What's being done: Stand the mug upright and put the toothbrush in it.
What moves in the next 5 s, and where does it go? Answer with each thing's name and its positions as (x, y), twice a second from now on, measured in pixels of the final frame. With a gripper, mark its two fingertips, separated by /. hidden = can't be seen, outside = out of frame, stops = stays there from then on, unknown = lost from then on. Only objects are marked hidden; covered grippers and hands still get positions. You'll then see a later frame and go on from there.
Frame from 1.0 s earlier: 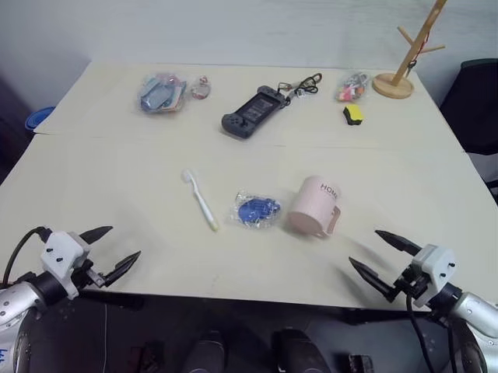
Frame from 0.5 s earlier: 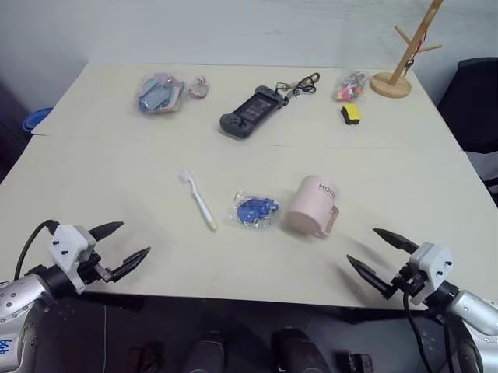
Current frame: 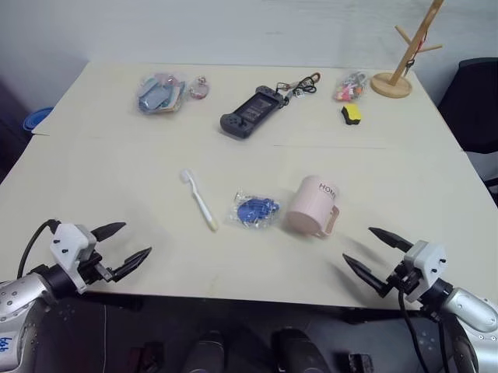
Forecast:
pink mug: (313, 206) (322, 207) (310, 204) (303, 203) (320, 206) (315, 206) (304, 204) (298, 201) (278, 177) (252, 185) (254, 190)
white toothbrush: (198, 200) (208, 198) (196, 200) (190, 202) (205, 198) (200, 200) (190, 202) stops
blue item in clear plastic bag: (255, 210) (264, 210) (257, 211) (178, 141) (44, 239) (54, 257) (37, 263) (31, 266) (32, 264) (33, 263) (38, 261)
left gripper: (126, 223)/(152, 247) (208, 180)/(220, 211) (262, 204)/(264, 221) (182, 134)/(192, 148) (48, 232)/(63, 234) (64, 194)/(91, 223) (174, 213)/(187, 246) (193, 200)/(205, 239) (163, 215)/(180, 244) (132, 233)/(153, 253) (87, 244)/(115, 257)
right gripper: (368, 228)/(342, 253) (367, 221)/(342, 259) (380, 227)/(349, 262) (347, 206)/(321, 244) (316, 203)/(298, 244) (395, 227)/(370, 255) (359, 210)/(332, 217) (317, 207)/(314, 212) (301, 164)/(297, 170) (286, 159)/(279, 169) (333, 176)/(313, 207)

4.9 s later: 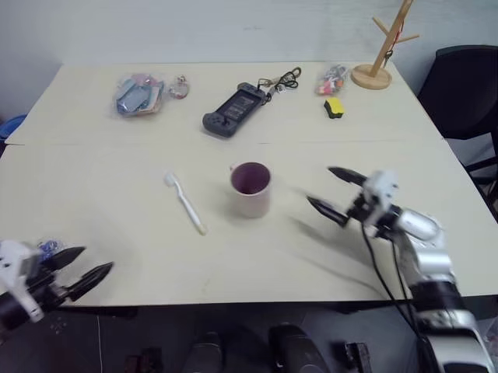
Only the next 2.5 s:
pink mug: (251, 190) (268, 190) (269, 190) (270, 190) (276, 190) (271, 190)
white toothbrush: (185, 203) (198, 200) (205, 201) (213, 203) (221, 122) (274, 148)
blue item in clear plastic bag: (35, 263) (52, 256) (55, 254) (57, 253) (61, 249) (55, 253)
left gripper: (86, 248)/(114, 263) (90, 227)/(121, 234) (148, 212)/(166, 218) (206, 198)/(210, 202) (218, 122)/(223, 125) (271, 125)/(279, 132)
right gripper: (328, 168)/(307, 197) (352, 210)/(338, 248) (344, 201)/(327, 240) (336, 193)/(316, 232) (352, 194)/(327, 229) (369, 200)/(338, 232)

